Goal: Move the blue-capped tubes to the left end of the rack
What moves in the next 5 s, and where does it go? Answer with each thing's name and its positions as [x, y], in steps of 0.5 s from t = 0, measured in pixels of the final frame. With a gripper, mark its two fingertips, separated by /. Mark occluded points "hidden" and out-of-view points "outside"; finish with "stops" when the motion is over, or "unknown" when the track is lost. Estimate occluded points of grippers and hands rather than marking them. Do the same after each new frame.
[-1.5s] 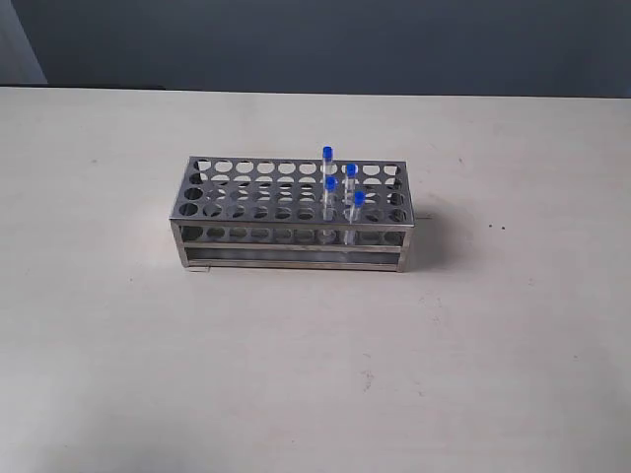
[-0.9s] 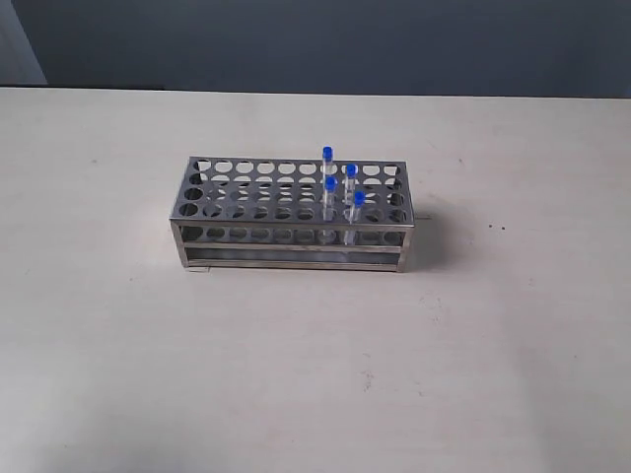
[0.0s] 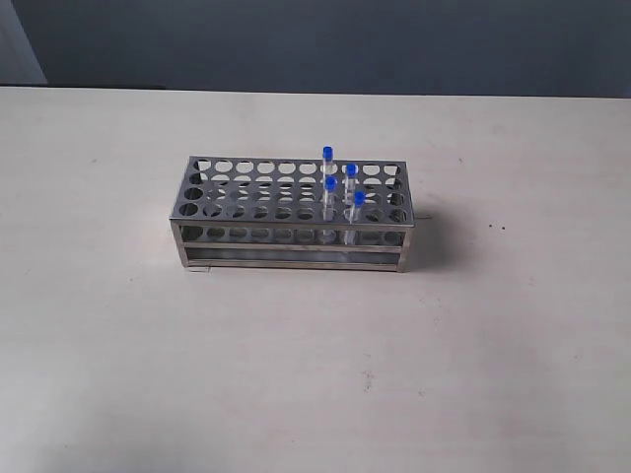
blue-capped clear tube: [354, 221] [354, 221] [354, 221] [354, 220] [355, 213] [357, 196] [331, 110] [212, 75] [200, 128] [203, 148] [206, 165]
robot's right gripper: outside [413, 127]/[413, 127] [348, 199]/[373, 178] [345, 205]/[370, 184] [346, 206]/[354, 198] [351, 184]/[360, 175] [322, 95]/[332, 86] [199, 55]/[209, 46] [183, 108]/[192, 100] [189, 136]/[198, 129] [193, 150]/[202, 143]

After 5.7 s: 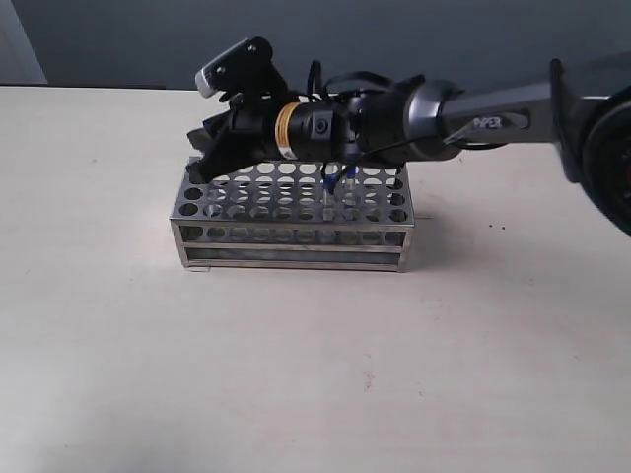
blue-capped clear tube: [350, 195] [350, 195] [350, 195] hidden hidden hidden hidden [261, 59] [203, 122] [200, 140] [200, 156]
robot's right gripper: [192, 141]/[208, 129] [241, 13]/outside [339, 104]/[359, 92] [341, 154]/[367, 142] [338, 162]/[367, 149] [345, 170]/[356, 165] [345, 114]/[356, 109] [235, 38]/[246, 31] [175, 104]/[185, 96] [179, 119]/[189, 112] [179, 140]/[188, 133]

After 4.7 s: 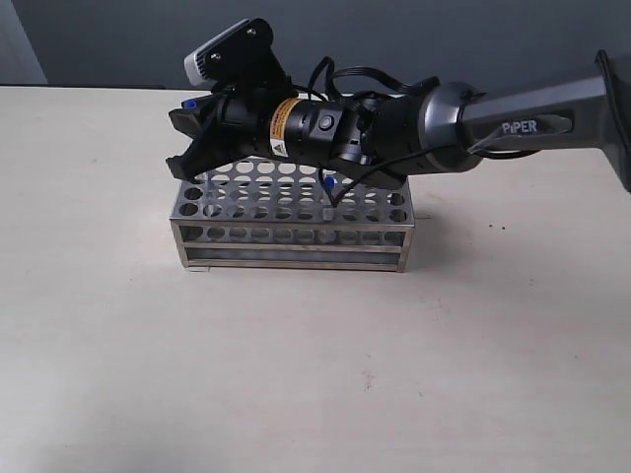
blue-capped clear tube: [199, 141] [200, 166] [205, 190] [205, 190] [205, 190] [205, 190] [205, 190] [205, 190] [205, 190] hidden hidden
blue-capped clear tube: [327, 178] hidden hidden [327, 178] [327, 178] [327, 178] [327, 178] [331, 150] [264, 107] [231, 124] [212, 157]
robot's right gripper: [176, 118]/[186, 111] [178, 146]/[188, 139] [173, 153]/[191, 137] [285, 20]/[309, 5] [319, 142]/[337, 130] [320, 151]/[338, 141] [315, 149]/[333, 138] [323, 138]/[332, 133] [269, 69]/[279, 62] [162, 130]/[171, 120] [166, 143]/[175, 134]

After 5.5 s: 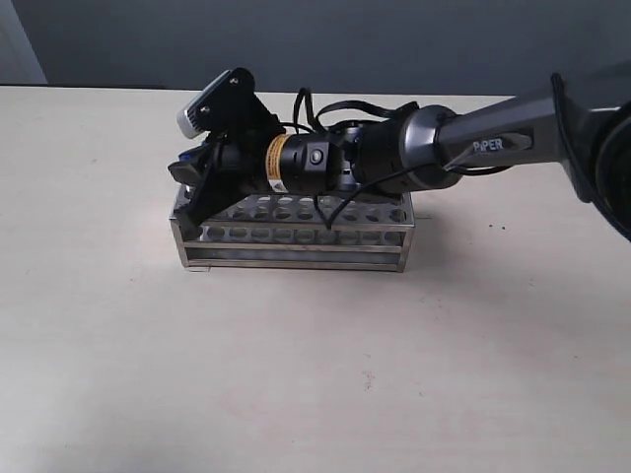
blue-capped clear tube: [194, 187] [197, 199] stops
blue-capped clear tube: [328, 210] [328, 210] [328, 210] [328, 210] [328, 210] [328, 210] [328, 210] [328, 210] [329, 207] [330, 184] [314, 113]
robot's right gripper: [173, 169]/[181, 160] [168, 173]/[188, 152] [206, 14]/outside [291, 143]/[314, 124] [310, 159]/[335, 143] [312, 186]/[335, 173] [314, 193]/[337, 181] [307, 189]/[330, 176] [314, 189]/[326, 182] [316, 167]/[326, 162] [293, 90]/[303, 84]

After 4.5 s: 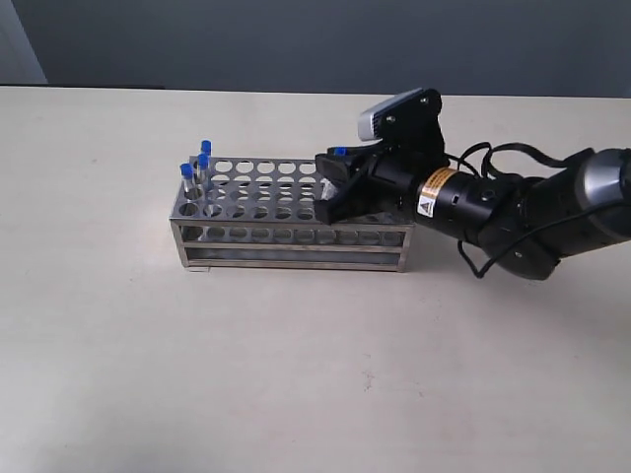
blue-capped clear tube: [330, 182] [313, 108] [256, 128] [214, 143] [195, 154] [187, 173] [191, 196] [194, 209] [195, 214] stops
robot's right gripper: [317, 163]/[326, 157] [289, 85]/[299, 79] [226, 62]/[236, 55] [195, 127]/[204, 119] [162, 136]/[171, 128] [160, 152]/[169, 144] [167, 183]/[175, 175] [164, 193]/[178, 178] [167, 118]/[181, 106] [354, 36]/[354, 36] [546, 55]/[546, 55]

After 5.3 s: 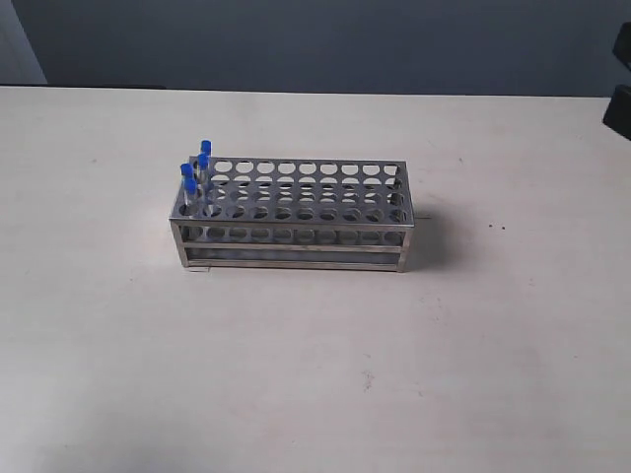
robot's right gripper: [623, 27]/[623, 27] outside outside outside outside outside stops

